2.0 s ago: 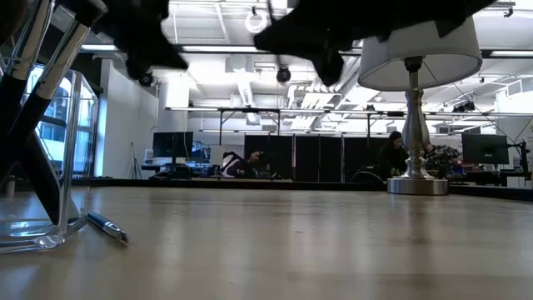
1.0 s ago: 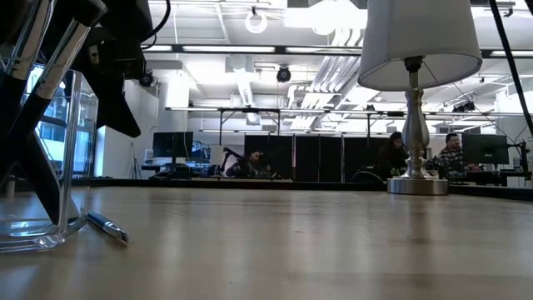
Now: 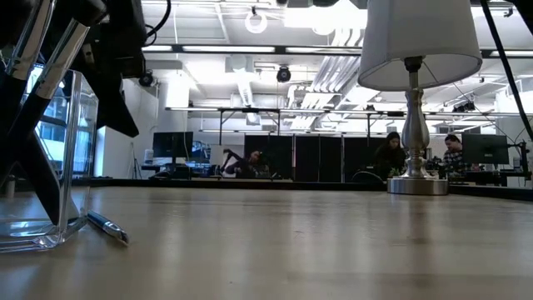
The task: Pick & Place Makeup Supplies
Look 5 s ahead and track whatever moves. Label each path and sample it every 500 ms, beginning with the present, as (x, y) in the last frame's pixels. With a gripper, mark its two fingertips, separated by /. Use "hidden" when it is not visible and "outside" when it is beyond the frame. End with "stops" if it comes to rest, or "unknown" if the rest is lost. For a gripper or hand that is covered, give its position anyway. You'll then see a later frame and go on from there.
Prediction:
thin black makeup brush: (107, 227) (107, 227) (107, 227) (107, 227) (107, 227) (107, 227) (124, 223) (142, 219) (188, 213) (261, 200) (262, 200)
robot's left gripper: (135, 133)/(135, 133) (134, 131)/(134, 131) (135, 130)/(135, 130) (137, 115)/(137, 115) (118, 144)/(118, 144) (132, 156)/(115, 154) (97, 169)/(74, 169) (93, 216)/(69, 219) (134, 222)/(133, 222) (218, 200)/(218, 200) (219, 199)/(219, 199)
robot's right gripper: outside outside (329, 93)/(329, 94) (400, 134)/(400, 134) (411, 150)/(411, 151) (408, 152)/(408, 152) (405, 152)/(405, 152) (407, 152)/(407, 152) (403, 147)/(403, 148) (395, 144)/(395, 144) (332, 167)/(330, 167)

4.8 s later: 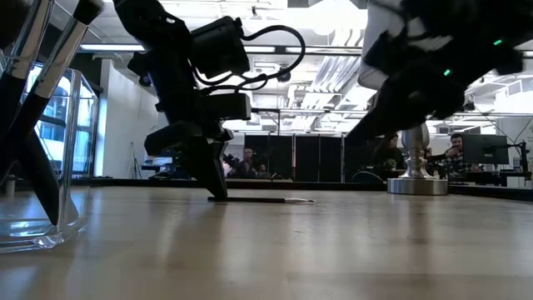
thin black makeup brush: (261, 200) (263, 200) (268, 193) (268, 191) (268, 190) (273, 187) (263, 164) (259, 150) (259, 145) (255, 145) (270, 117)
robot's left gripper: (218, 200)/(218, 200) (223, 198)/(223, 198) (232, 193)/(232, 193) (235, 192)/(235, 192) (250, 182)/(250, 183) (252, 167)/(250, 170) (257, 162)/(253, 166) (258, 161)/(255, 166) (257, 163)/(257, 164) (246, 168)/(246, 168) (281, 133)/(281, 133)
robot's right gripper: (346, 140)/(345, 140) (314, 184)/(312, 184) (320, 202)/(317, 201) (318, 209)/(318, 209) (314, 205)/(314, 205) (324, 196)/(324, 196) (302, 154)/(302, 154) (301, 147)/(301, 147) (301, 142)/(301, 142) (322, 132)/(320, 135) (400, 119)/(397, 127)

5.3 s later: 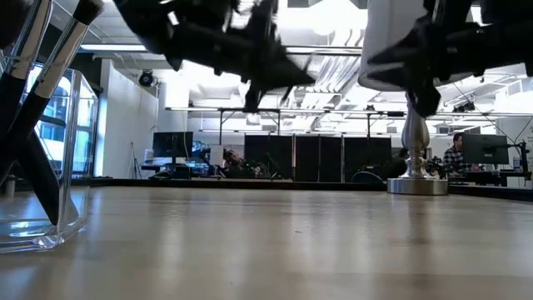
robot's left gripper: (312, 87)/(312, 86) outside outside outside outside outside outside outside outside (115, 3)/(115, 3) (200, 61)/(200, 61)
robot's right gripper: (368, 63)/(368, 75) (369, 37)/(366, 48) (370, 42)/(367, 55) (377, 73)/(378, 78) (336, 97)/(336, 97) (324, 80)/(324, 81) (322, 78)/(323, 79) (322, 78)/(322, 79) (322, 79)/(322, 79) (321, 80)/(321, 80) (312, 97)/(312, 97)

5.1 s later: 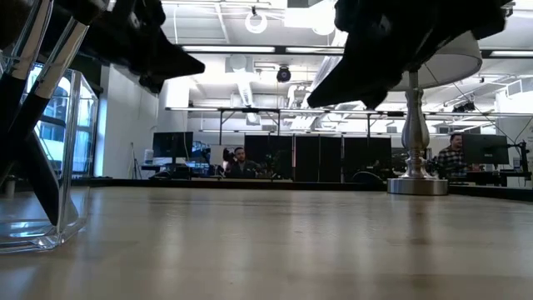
robot's left gripper: (204, 65)/(204, 65) (197, 57)/(197, 57) (159, 45)/(159, 45) (136, 61)/(136, 61) (132, 74)/(132, 74) stops
robot's right gripper: (309, 101)/(309, 101) (299, 112)/(299, 112) (292, 107)/(292, 107) (291, 106)/(291, 106) (288, 100)/(288, 100) (305, 92)/(305, 92) (377, 98)/(377, 98) (422, 79)/(422, 80) (428, 71)/(428, 71) stops

